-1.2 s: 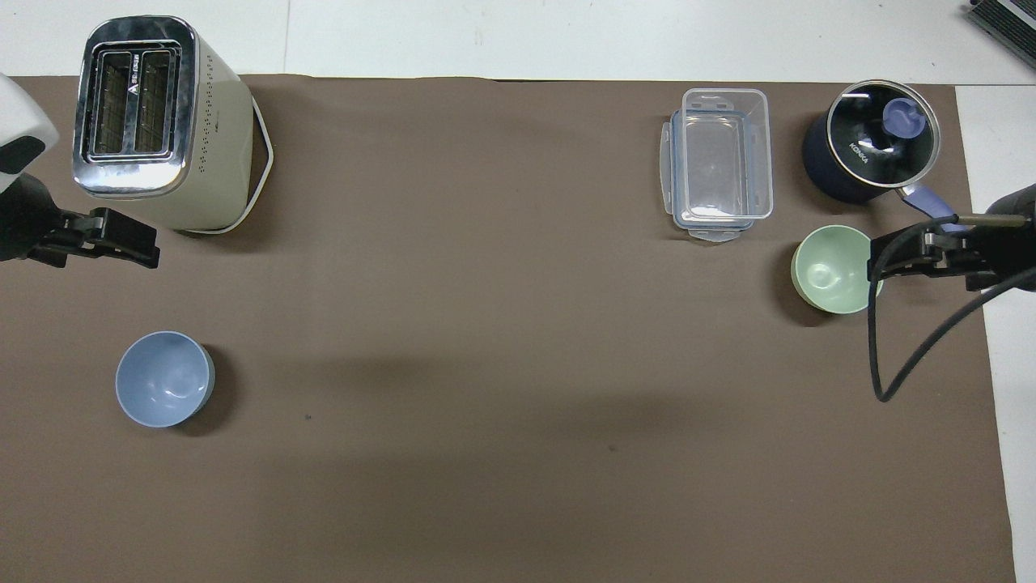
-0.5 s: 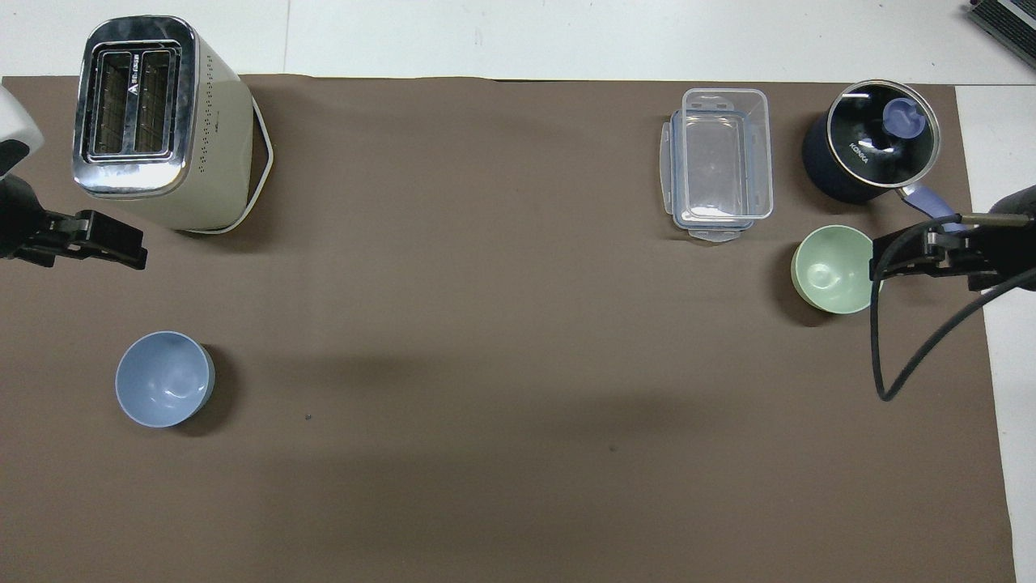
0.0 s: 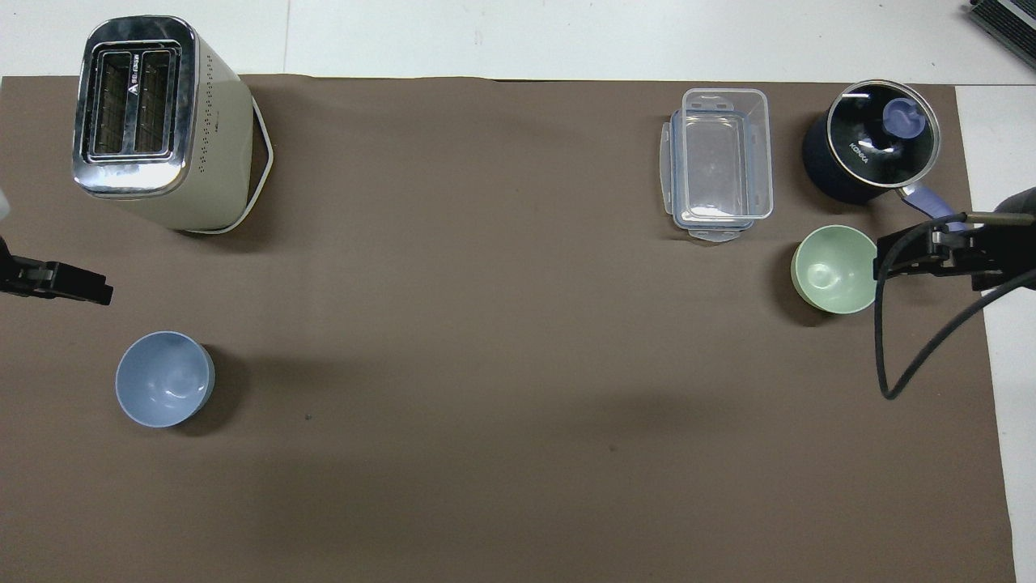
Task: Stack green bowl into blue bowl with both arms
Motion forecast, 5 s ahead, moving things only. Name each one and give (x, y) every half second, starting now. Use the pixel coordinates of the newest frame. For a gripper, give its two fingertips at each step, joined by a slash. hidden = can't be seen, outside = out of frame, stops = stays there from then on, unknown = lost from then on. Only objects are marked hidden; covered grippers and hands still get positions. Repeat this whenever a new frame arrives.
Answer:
blue bowl: (165, 379) (165, 379) (165, 379) (168, 371) (193, 349) (315, 341) (450, 369) (521, 400) stops
green bowl: (837, 269) (837, 269) (837, 269) (837, 269) (837, 269) (837, 269) (837, 269) (842, 263) (862, 253) (804, 296) (676, 330)
robot's left gripper: (99, 294)/(23, 287) (112, 328)/(46, 318) (153, 360)/(101, 352) (129, 364)/(124, 364) (126, 344)/(122, 344) (267, 339)/(263, 339) (430, 373)/(427, 373) (496, 394)/(475, 397) (415, 308)/(356, 319) (265, 274)/(198, 277) (171, 281)/(91, 278)
robot's right gripper: (974, 279)/(880, 270) (992, 262)/(899, 249) (994, 251)/(911, 225) (948, 284)/(886, 248) (907, 298)/(857, 261) (902, 307)/(856, 271) (898, 307)/(856, 273) (866, 284)/(861, 279) (896, 282)/(894, 281) (873, 321)/(870, 320) (729, 336)/(726, 336)

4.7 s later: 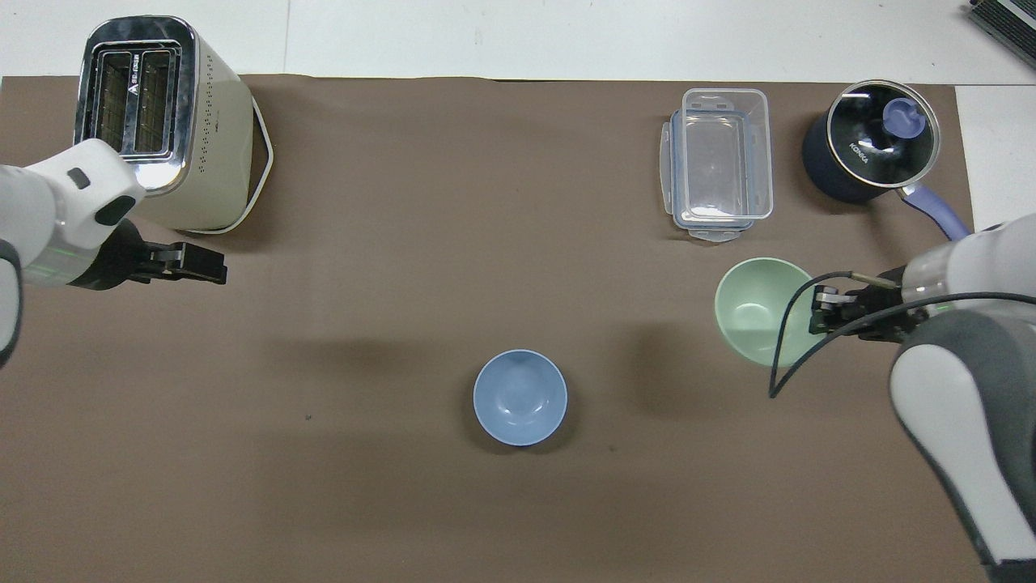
green bowl: (769, 311) (628, 340) (527, 393) stops
robot's left gripper: (217, 273)/(147, 273) (160, 280)/(78, 279) stops
robot's right gripper: (818, 327)/(815, 326) (676, 339)/(674, 339) (575, 384)/(572, 384) (561, 392)/(559, 392) (562, 388)/(559, 388) (561, 387)/(559, 387) (562, 386)/(559, 387) (567, 386)/(558, 387) (622, 358)/(563, 360) (804, 295)/(730, 284) (948, 264)/(854, 251)

